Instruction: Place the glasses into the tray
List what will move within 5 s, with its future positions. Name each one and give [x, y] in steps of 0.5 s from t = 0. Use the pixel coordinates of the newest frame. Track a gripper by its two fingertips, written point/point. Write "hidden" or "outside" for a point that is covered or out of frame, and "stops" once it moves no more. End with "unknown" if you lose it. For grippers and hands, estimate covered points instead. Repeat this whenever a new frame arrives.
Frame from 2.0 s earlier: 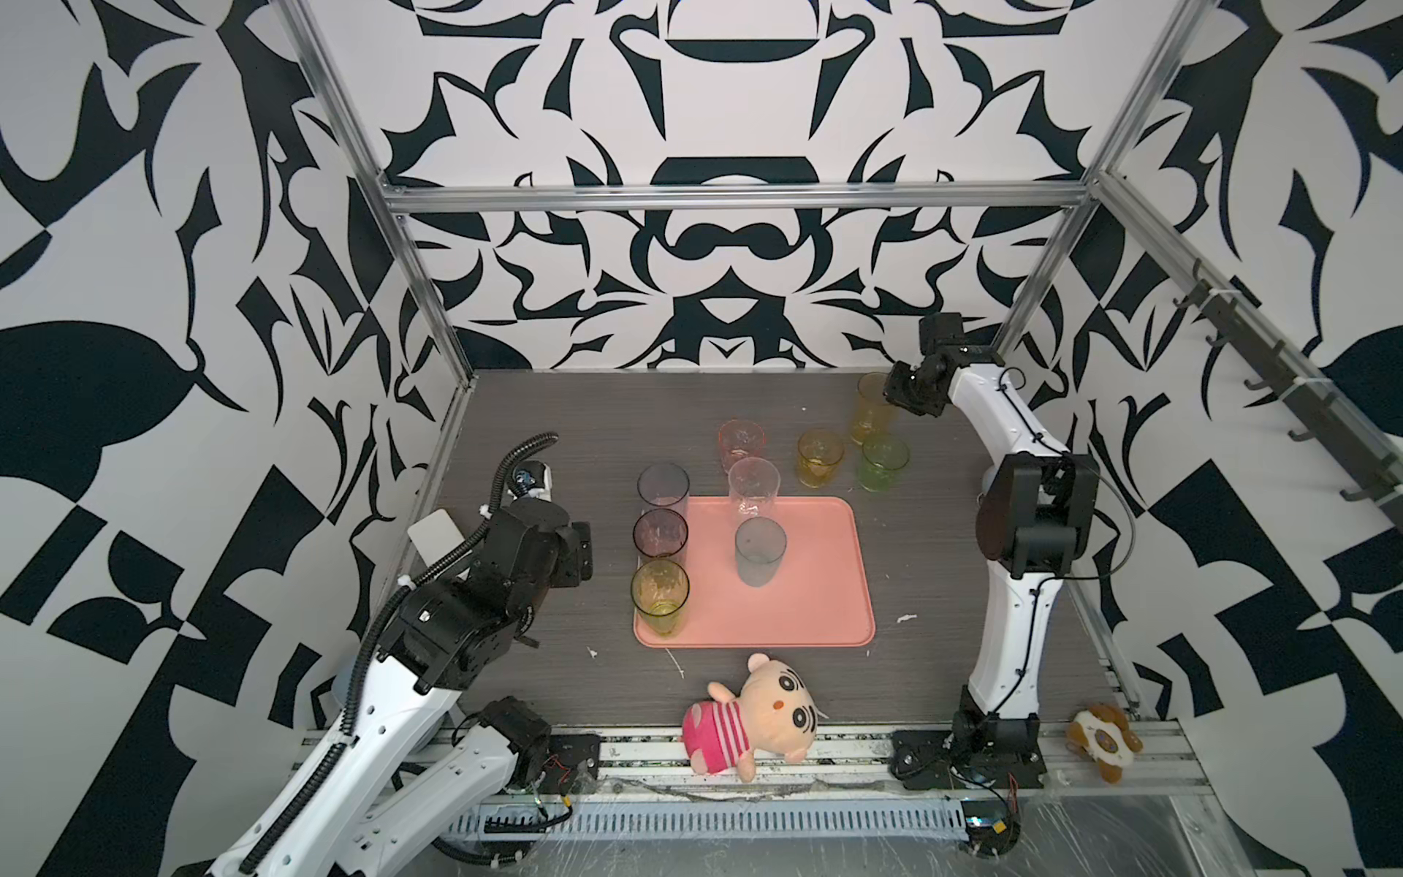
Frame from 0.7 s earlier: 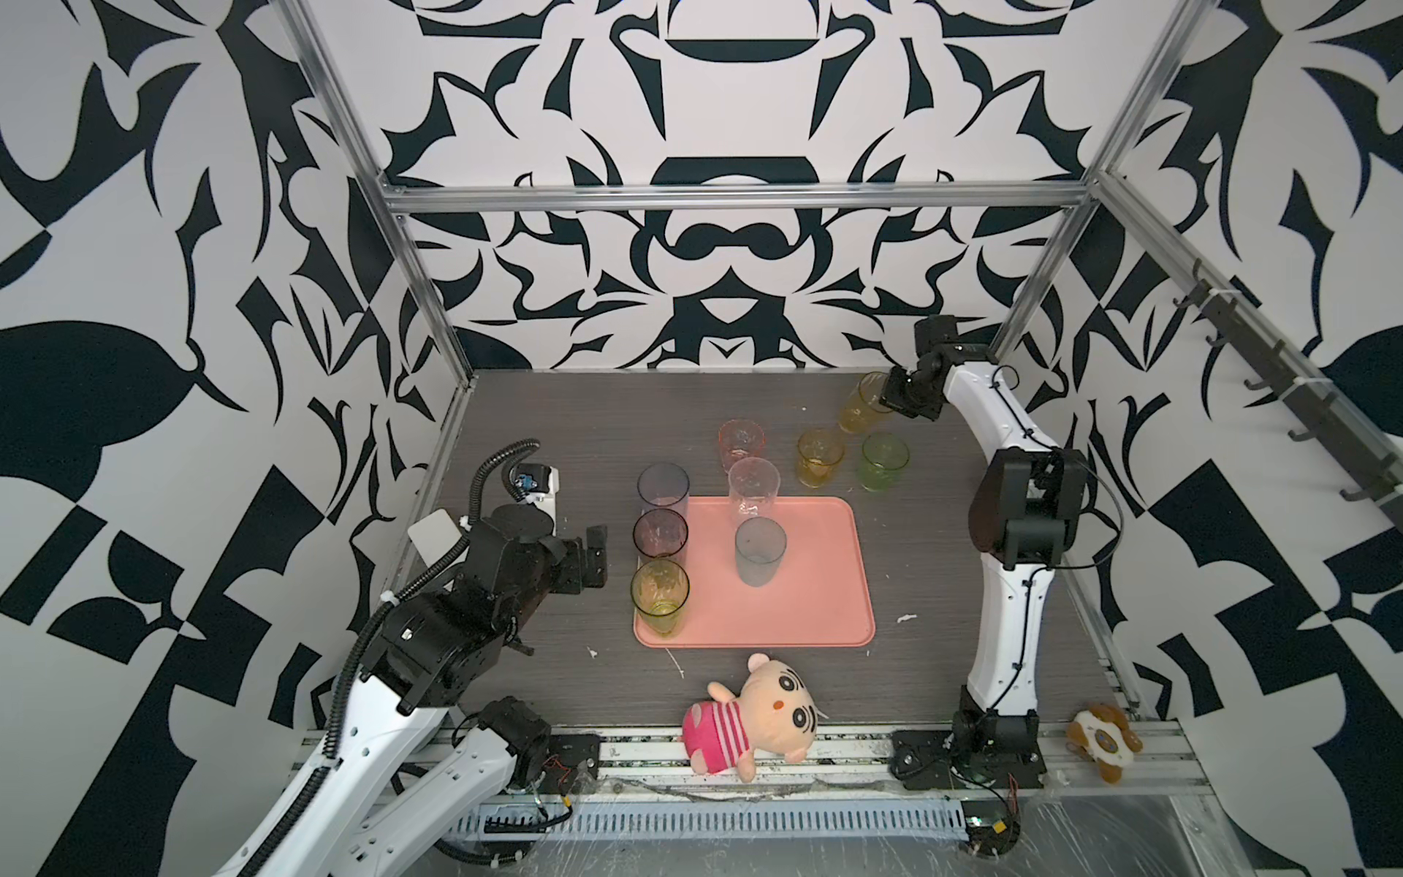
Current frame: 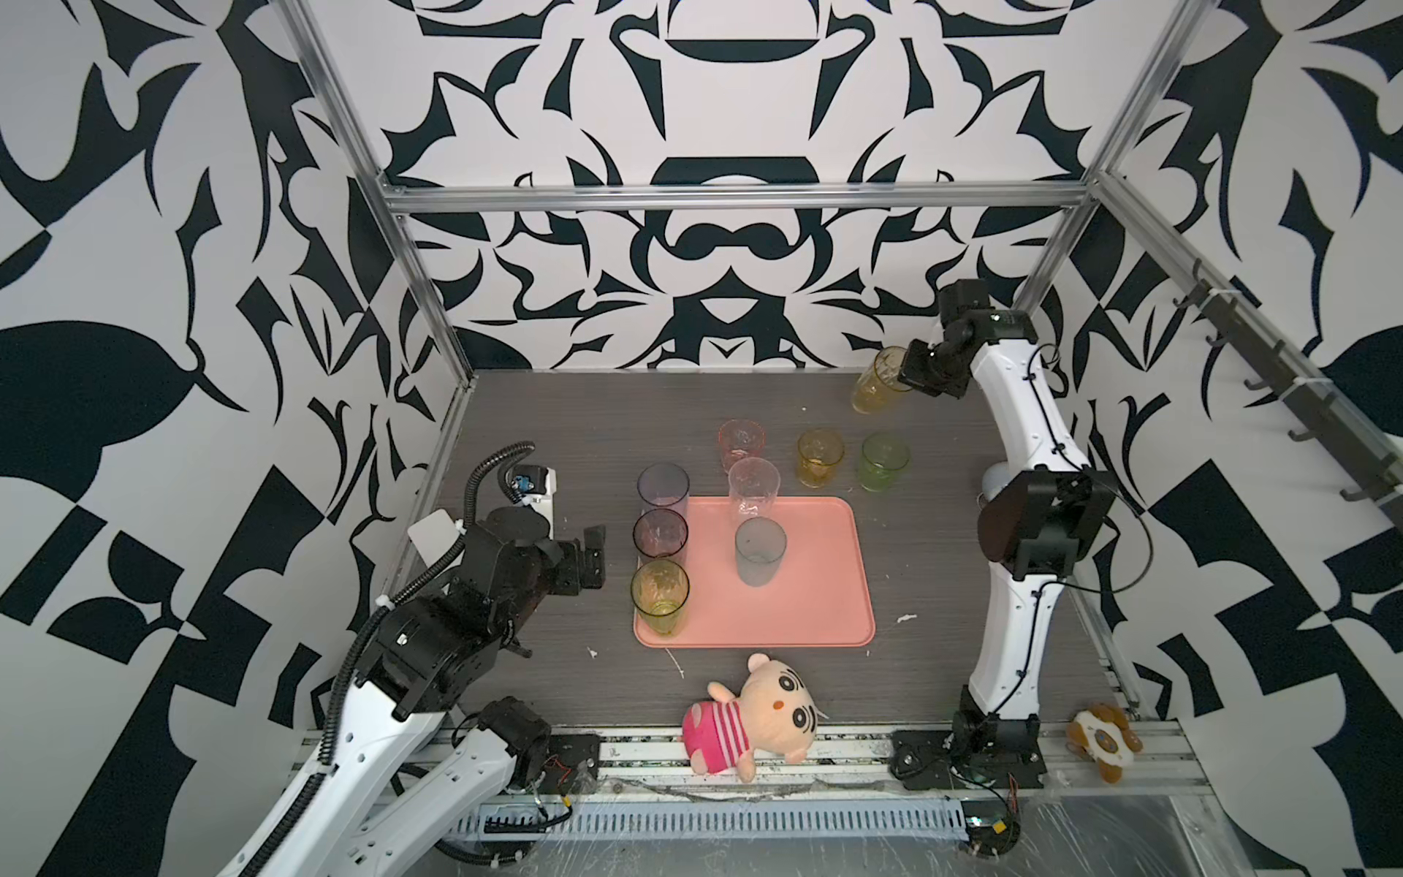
tall amber glass: [881, 379] [866, 381] [848, 432] [847, 493] [820, 549] [792, 584] [774, 597] stops
robot's right gripper: [910, 383]/[911, 383] [898, 383]/[900, 383] [889, 427]/[890, 427] [880, 492]/[881, 492] [849, 555]/[851, 554] [818, 580]/[819, 580] [797, 593]/[798, 592] [792, 595]/[794, 595] [784, 597]/[794, 594] [777, 591]/[797, 585] [770, 554]/[792, 546]

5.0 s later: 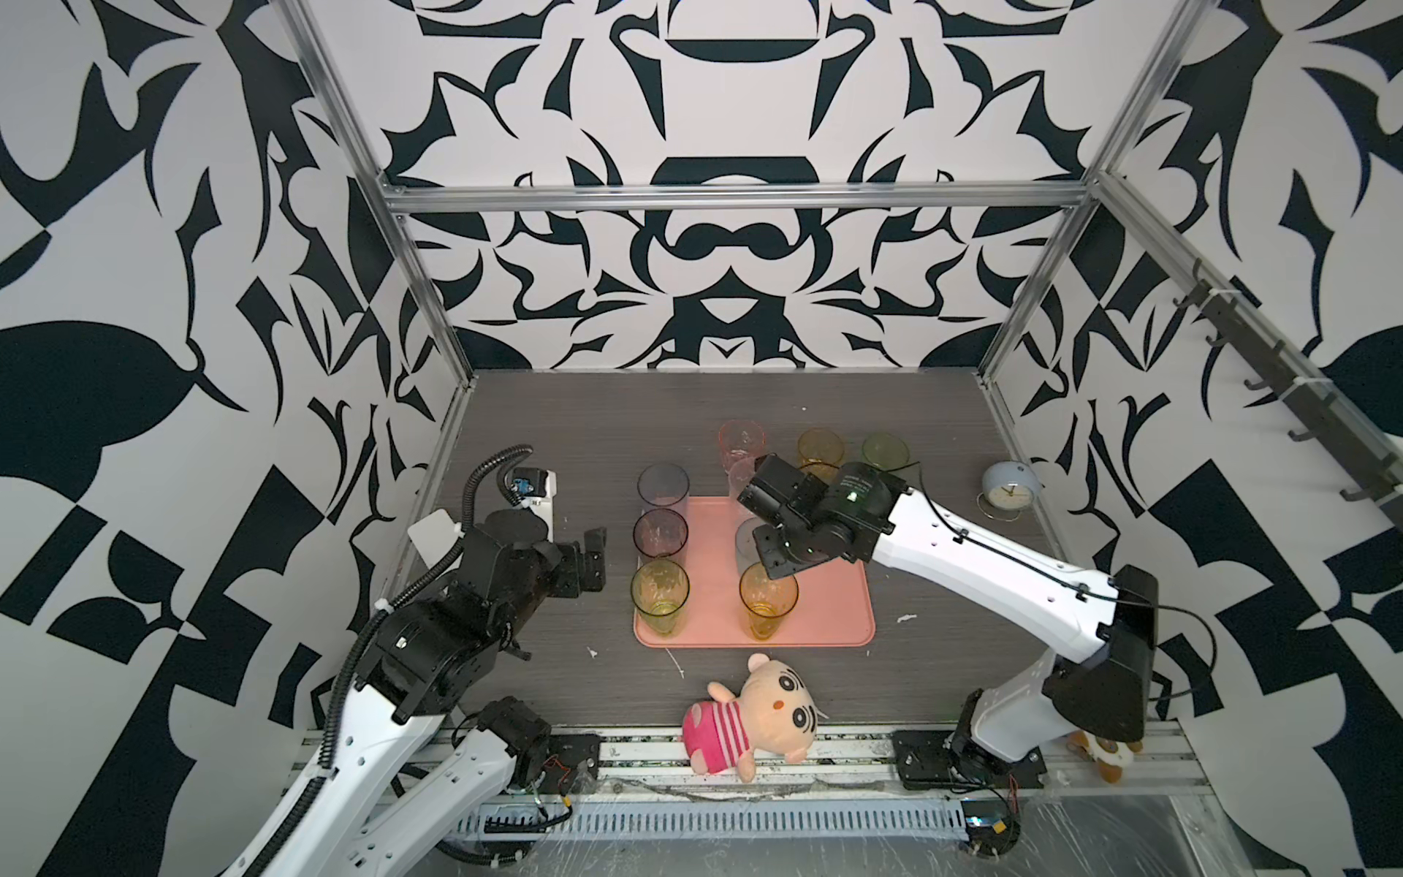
pink glass: [741, 447] [741, 447] [741, 447] [741, 447] [741, 447] [741, 447] [741, 447] [741, 447] [741, 447] [741, 440] [755, 418]
robot's left gripper: [537, 529]/[606, 533] [553, 517]/[621, 521] [559, 508]/[625, 516] stops
robot's right gripper: [770, 554]/[792, 546] [792, 475]/[815, 467] [779, 419]/[800, 415] [764, 420]/[784, 417] [749, 422]/[771, 419] [743, 428]/[767, 426] [743, 431]/[766, 429] [746, 432]/[763, 431] [751, 440]/[760, 439] [757, 441]/[759, 441] [775, 415]/[776, 415]

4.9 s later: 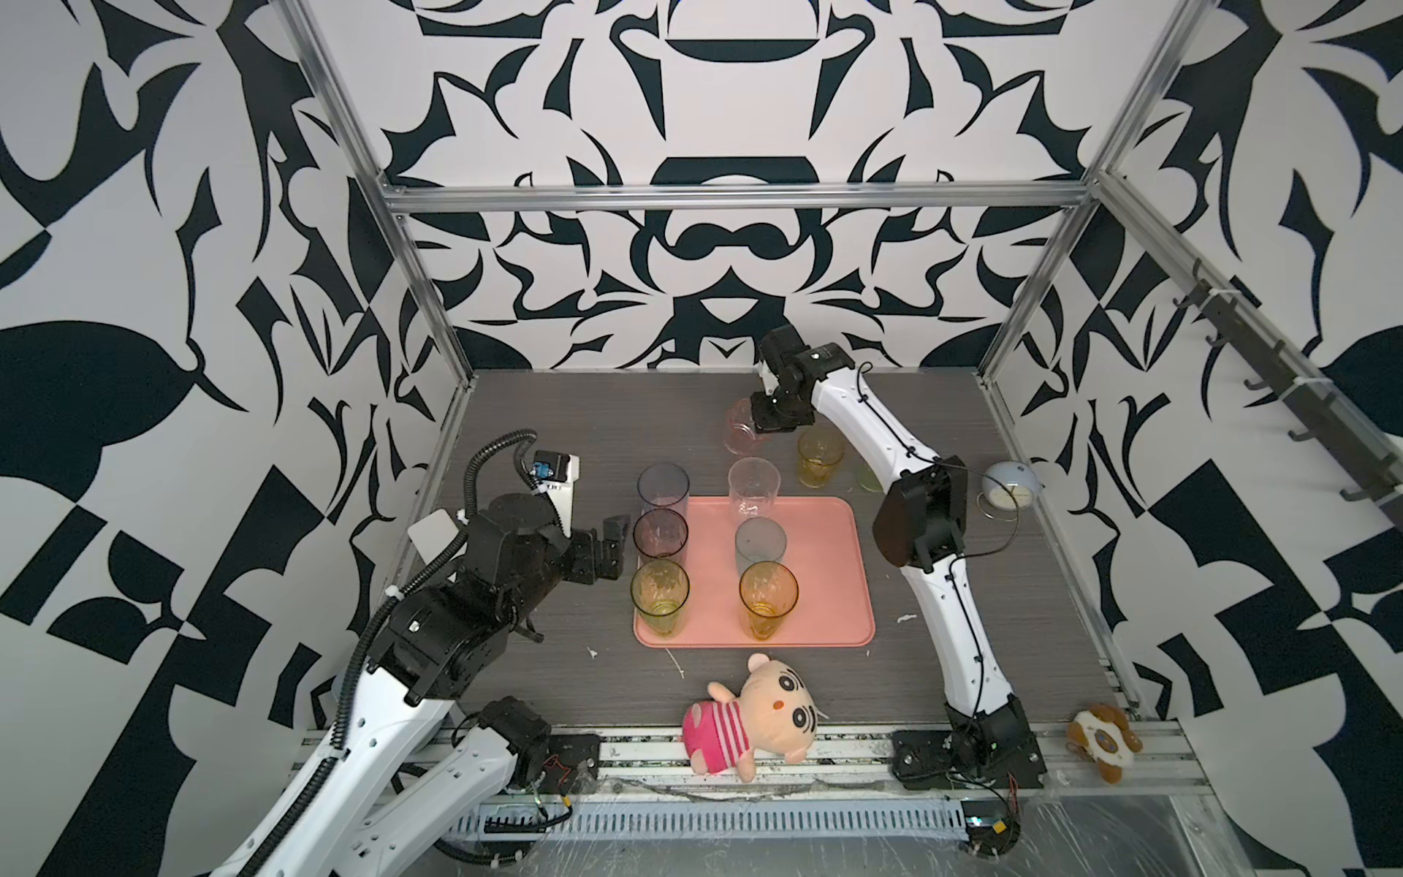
pink glass: [745, 428] [780, 390] [815, 399] [826, 428] [830, 462] [835, 496] [830, 502] stops
robot's right gripper: [767, 425]/[768, 425] [806, 390]/[807, 390] [843, 396]/[844, 396] [871, 440]/[873, 439] [880, 481]/[882, 481] [862, 501]/[864, 501] [852, 512]/[853, 512] [847, 516]/[848, 516] [846, 509]/[847, 509] [836, 498]/[852, 497] [839, 461]/[857, 459]

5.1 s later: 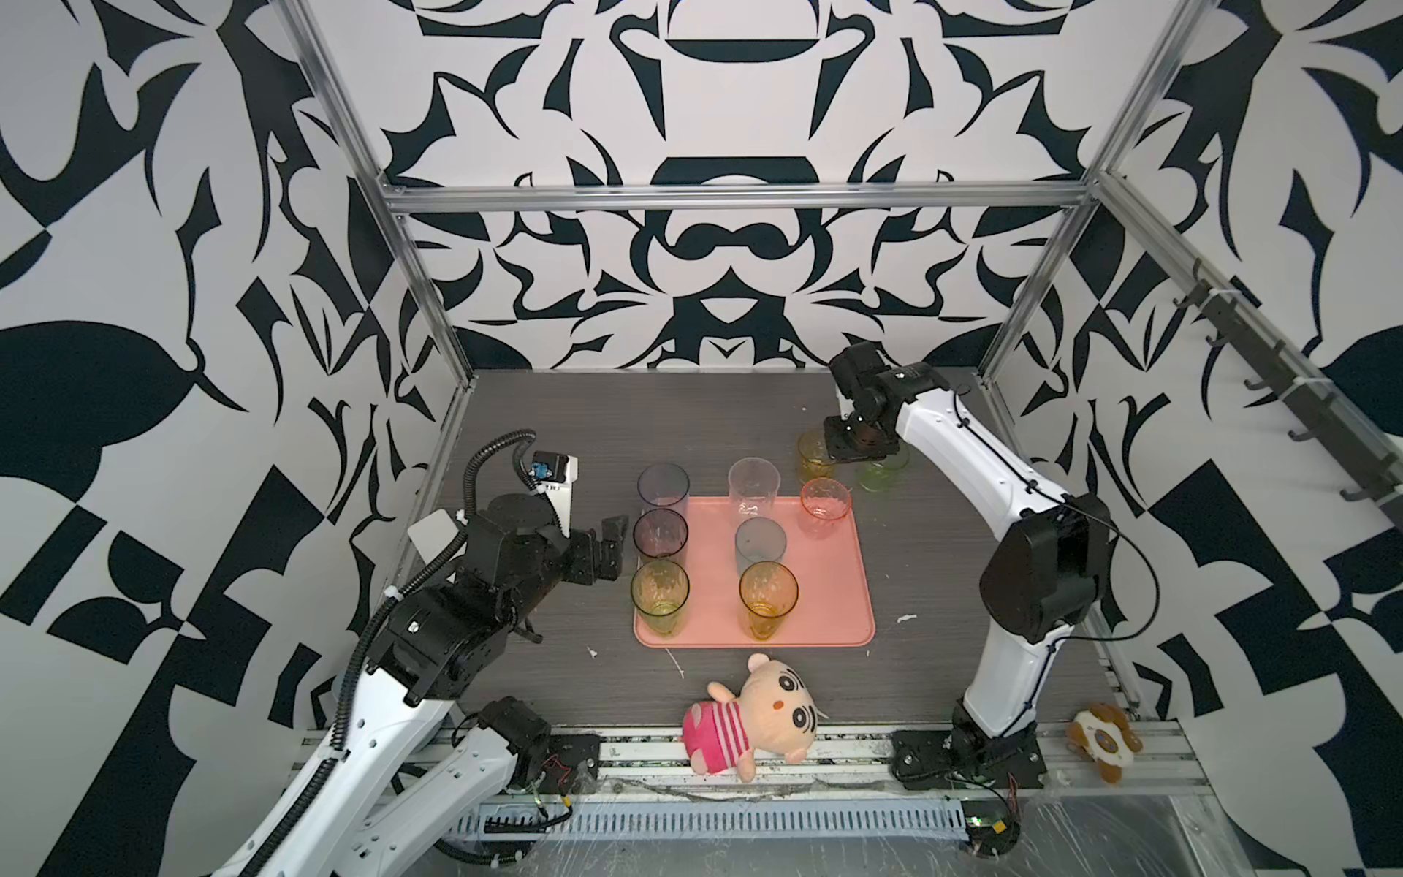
short amber glass: [818, 456] [818, 456] [818, 456] [818, 456] [817, 456] [817, 453] [819, 446] [840, 437] [870, 462] [877, 514] [851, 550]
robot's right gripper: [840, 454]/[858, 452] [843, 440]/[862, 439] [834, 444]/[853, 444] [830, 441]/[849, 440] [832, 447]/[842, 447] [838, 447]/[839, 447] [842, 442]/[843, 442] [868, 416]/[869, 416] [905, 464]/[907, 464] [912, 519]/[913, 519] [879, 547]/[880, 547]

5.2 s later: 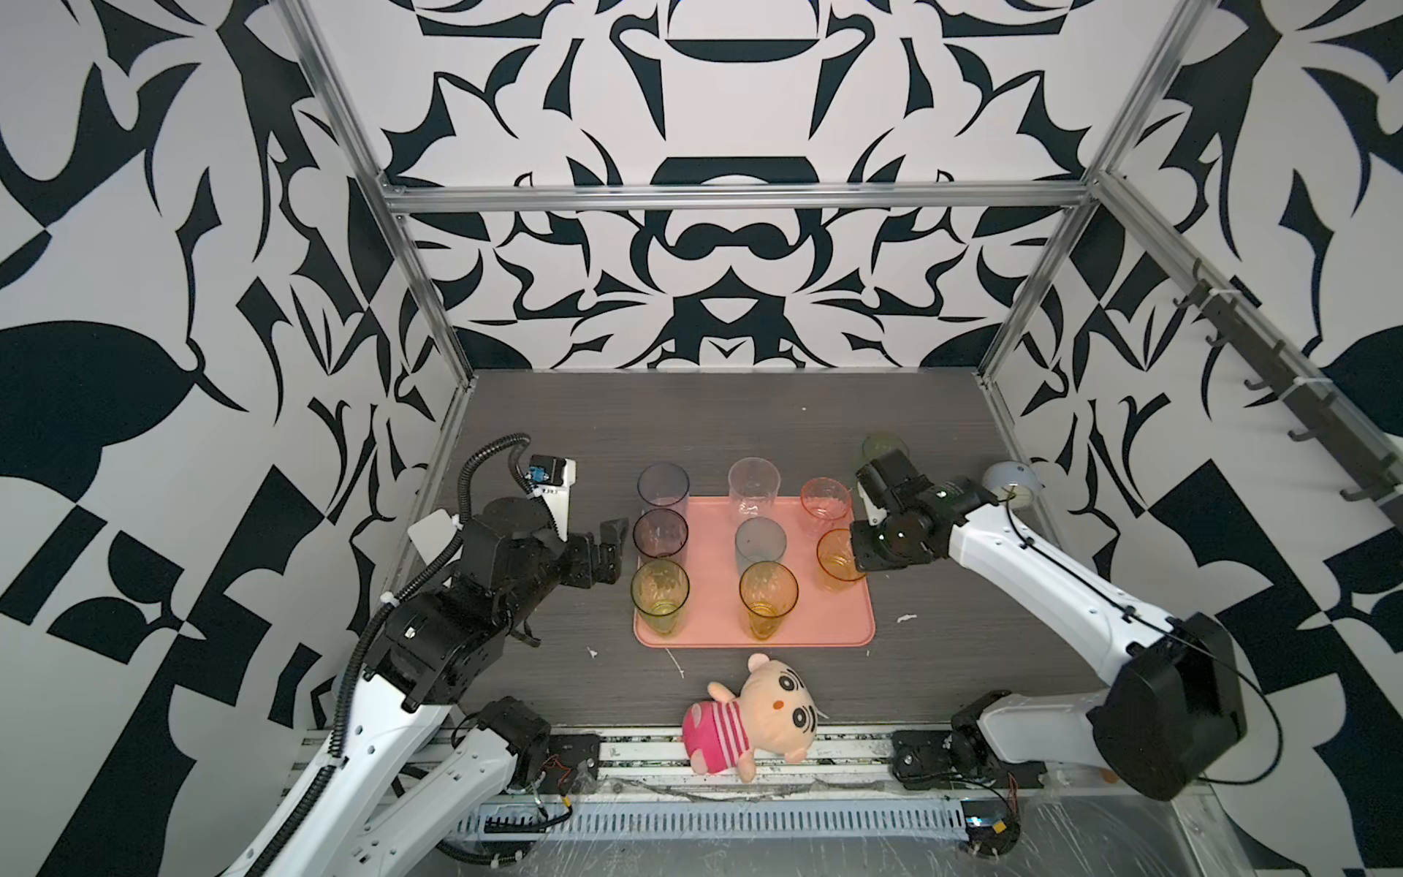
robot's right gripper: [869, 555]/[870, 555] [859, 555]/[860, 555] [857, 549]/[858, 549] [853, 545]/[871, 544] [865, 517]/[884, 515] [874, 478]/[919, 473] [884, 447]/[944, 447] [895, 428]/[950, 436] [895, 444]/[932, 453] [895, 457]/[917, 462] [898, 461]/[908, 464]

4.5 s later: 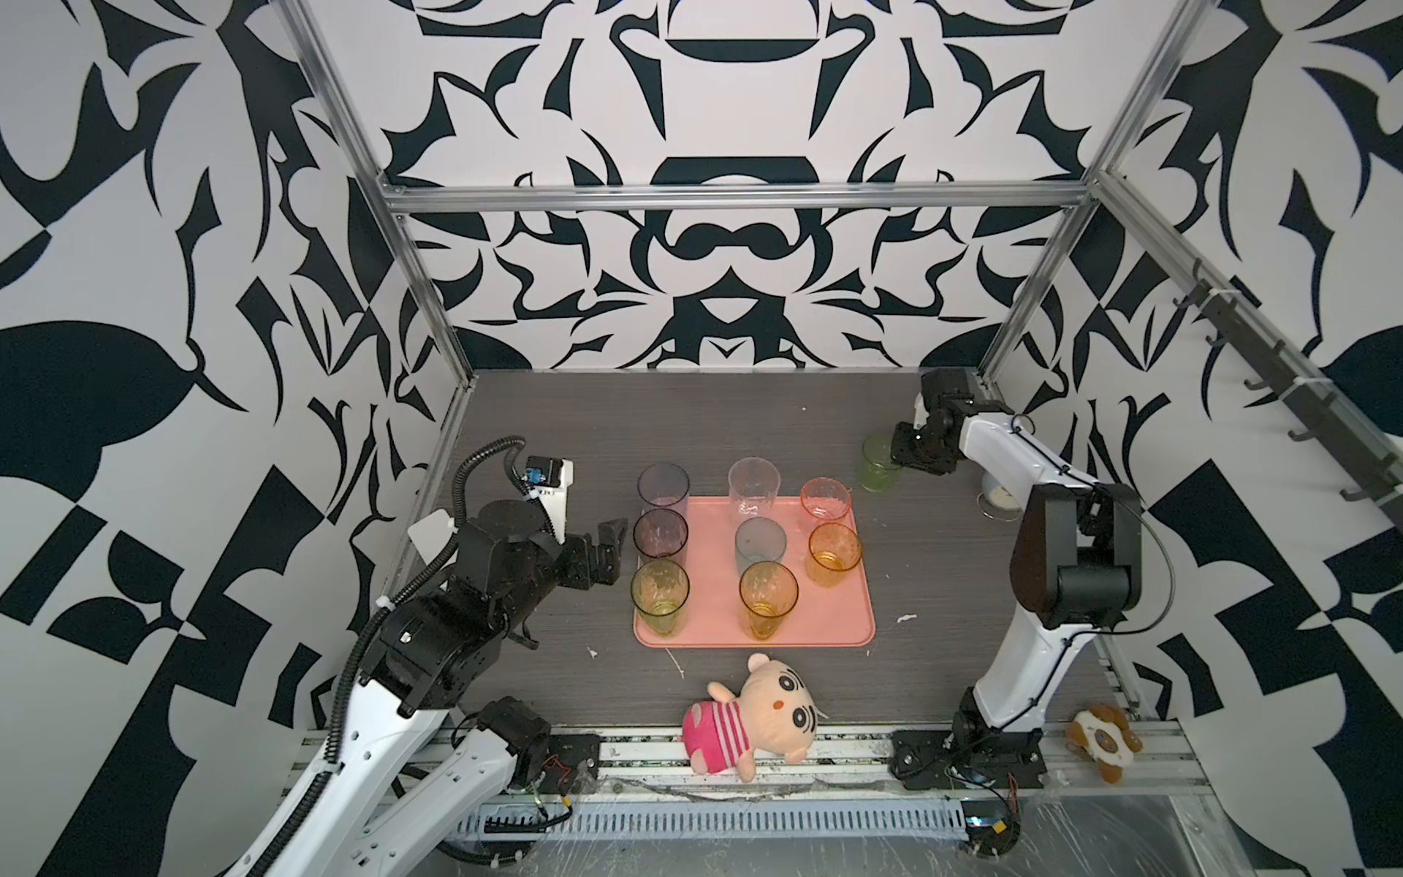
green glass: [881, 460] [879, 460] [878, 459] [886, 451] [893, 442] [877, 463] [875, 522] [879, 570] [867, 612] [857, 614] [846, 613]
robot's right gripper: [895, 457]/[917, 462] [898, 461]/[908, 464] [903, 462]/[904, 462] [911, 458]/[912, 458] [925, 442]/[926, 443] [910, 462]/[911, 463] [906, 517]/[908, 517] [911, 568]/[912, 568] [897, 607]/[898, 607] [884, 607]/[885, 607] [873, 611]/[875, 611]

